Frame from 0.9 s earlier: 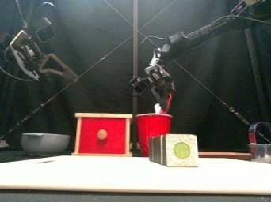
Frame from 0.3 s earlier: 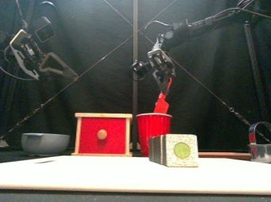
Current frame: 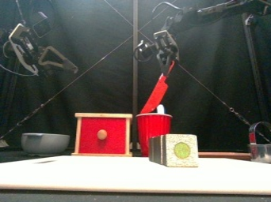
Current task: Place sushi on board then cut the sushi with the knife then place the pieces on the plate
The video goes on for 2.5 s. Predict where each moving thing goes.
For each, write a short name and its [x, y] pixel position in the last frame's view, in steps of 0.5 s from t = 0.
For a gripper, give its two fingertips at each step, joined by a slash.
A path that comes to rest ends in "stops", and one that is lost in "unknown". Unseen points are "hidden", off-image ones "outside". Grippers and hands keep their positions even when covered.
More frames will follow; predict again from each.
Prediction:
red plastic knife: [158, 92] [159, 58] [163, 56] [163, 65] [163, 74] [162, 83]
robot's left gripper: [70, 64]/[70, 64] [71, 60]/[71, 59] [82, 39]/[81, 39] [98, 42]/[96, 27] [115, 66]/[114, 46] [121, 84]/[123, 68]
robot's right gripper: [164, 64]/[165, 66] [172, 37]/[172, 39] [188, 42]/[188, 44] [194, 55]/[193, 57] [193, 55]/[191, 57] [191, 64]/[190, 65]

